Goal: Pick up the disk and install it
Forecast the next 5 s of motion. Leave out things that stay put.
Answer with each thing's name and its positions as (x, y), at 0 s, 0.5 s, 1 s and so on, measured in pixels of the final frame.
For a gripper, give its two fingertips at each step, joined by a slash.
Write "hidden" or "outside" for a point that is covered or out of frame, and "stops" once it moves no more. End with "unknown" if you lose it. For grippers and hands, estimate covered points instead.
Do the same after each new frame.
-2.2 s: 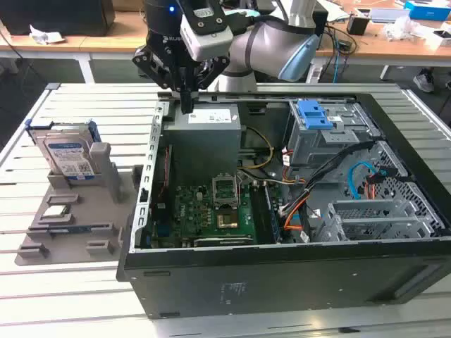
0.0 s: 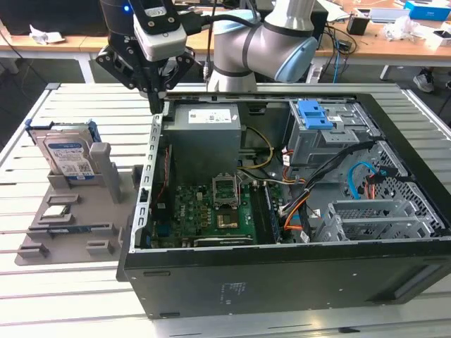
black robot gripper: (154, 113)/(159, 113) (151, 113)/(156, 113) (148, 113)/(153, 113) (145, 114)/(150, 113) (141, 114)/(146, 113) (138, 114)/(143, 113) (135, 114)/(140, 113) (133, 114)/(138, 114) (132, 115)/(137, 114) (129, 115)/(134, 114) (125, 115)/(130, 114)

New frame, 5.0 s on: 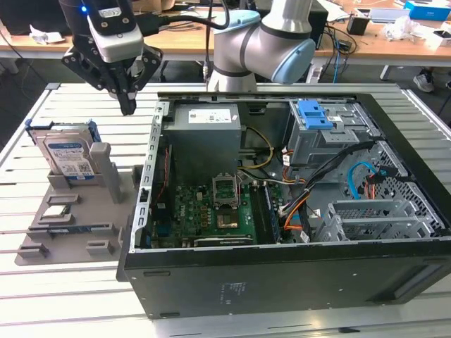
black robot gripper: (125, 115)/(130, 114) (121, 115)/(126, 114) (117, 115)/(122, 114) (111, 115)/(116, 114) (105, 115)/(110, 115) (99, 115)/(104, 115) (94, 116)/(99, 115) (89, 116)/(94, 115) (84, 116)/(89, 115) (80, 116)/(85, 115) (76, 116)/(81, 115)

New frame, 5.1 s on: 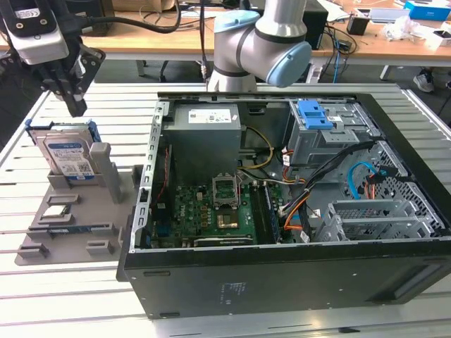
black robot gripper: (75, 116)/(80, 115) (68, 117)/(73, 116) (60, 117)/(65, 116) (52, 117)/(57, 116) (44, 117)/(49, 116) (33, 117)/(38, 117) (25, 118)/(30, 117) (18, 118)/(23, 118) outside outside outside

